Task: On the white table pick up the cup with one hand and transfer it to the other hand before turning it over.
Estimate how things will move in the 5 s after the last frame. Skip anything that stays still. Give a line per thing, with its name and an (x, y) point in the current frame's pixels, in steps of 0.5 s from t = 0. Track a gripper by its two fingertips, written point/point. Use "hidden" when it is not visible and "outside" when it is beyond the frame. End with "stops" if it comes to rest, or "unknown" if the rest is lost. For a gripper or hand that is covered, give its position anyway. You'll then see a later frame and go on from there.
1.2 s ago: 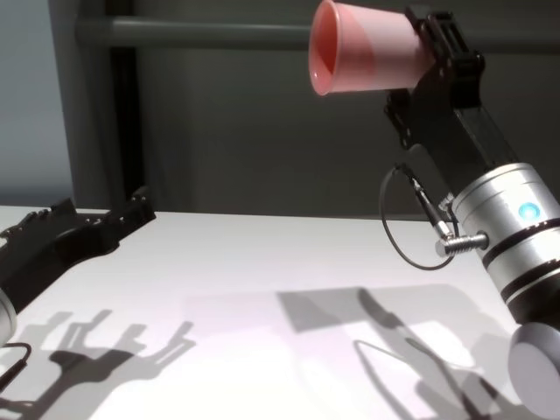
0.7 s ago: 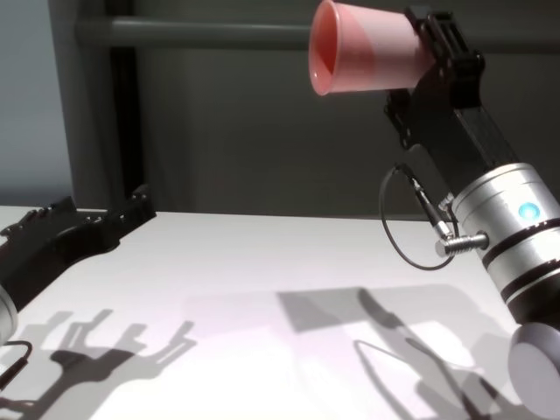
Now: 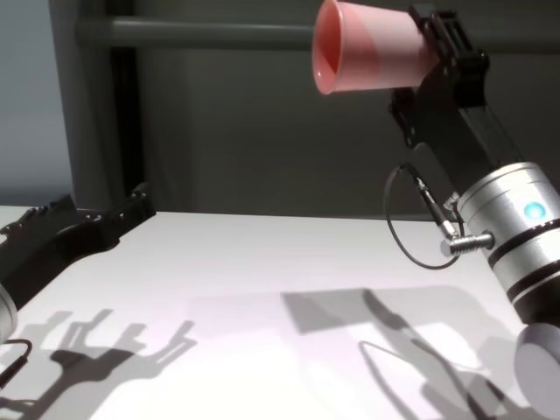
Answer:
pink plastic cup: (374, 47) (388, 47) (365, 67) (333, 93) (316, 120) (294, 178) (291, 215) (297, 251) (296, 265) (299, 276) (301, 292)
robot's right gripper: (411, 6)/(389, 63) outside/(404, 57) (394, 2)/(394, 57) (347, 33)/(364, 78) (313, 70)/(345, 100) (281, 126)/(322, 136) (266, 180)/(310, 176) (268, 217)/(311, 205) (268, 235)/(310, 220) (268, 246)/(310, 230) (270, 259)/(312, 242)

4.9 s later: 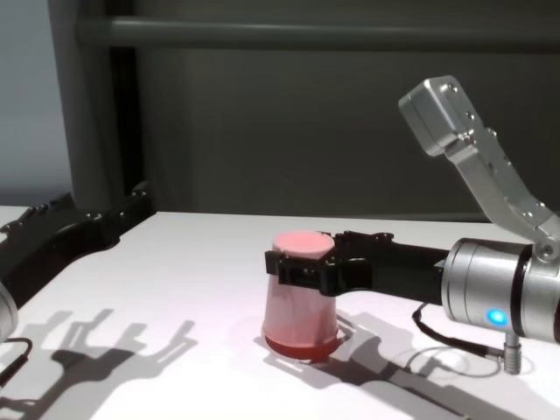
robot's right gripper: (270, 257)/(311, 240) (269, 262)/(315, 245) (260, 240)/(316, 222) (274, 188)/(335, 170) (327, 162)/(391, 146) (364, 167)/(432, 151) (395, 182)/(466, 166) (428, 199)/(503, 182) (453, 215)/(530, 200) (459, 221)/(536, 208) (457, 219)/(534, 205)

